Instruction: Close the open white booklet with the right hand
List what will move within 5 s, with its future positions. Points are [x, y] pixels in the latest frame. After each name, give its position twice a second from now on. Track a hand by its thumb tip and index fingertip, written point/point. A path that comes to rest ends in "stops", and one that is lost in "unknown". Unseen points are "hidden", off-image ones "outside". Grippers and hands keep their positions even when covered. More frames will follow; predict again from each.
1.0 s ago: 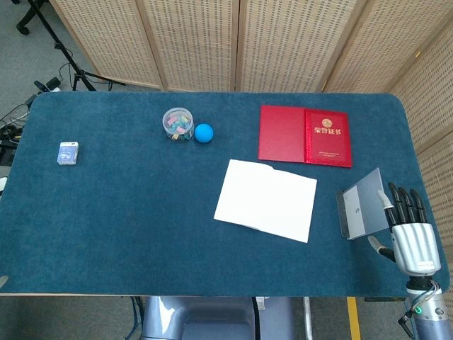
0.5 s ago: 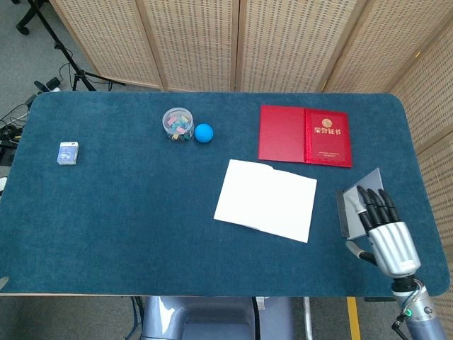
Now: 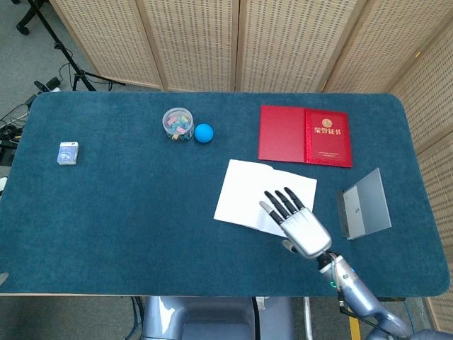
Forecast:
white booklet with yellow spine: [265, 200] [265, 200] [265, 200] [265, 200] [265, 200] [265, 200] [266, 198] [270, 195] [276, 192] [297, 187] [304, 187]
right robot hand: [285, 242]/[261, 203] [241, 232]/[220, 210] [234, 226]/[217, 204] [235, 224]/[219, 202] [236, 223]/[220, 203] [236, 221]/[221, 199] [238, 218]/[224, 195] [244, 217]/[230, 191] [254, 213]/[243, 185] [275, 210]/[278, 179] [290, 213]/[311, 176]

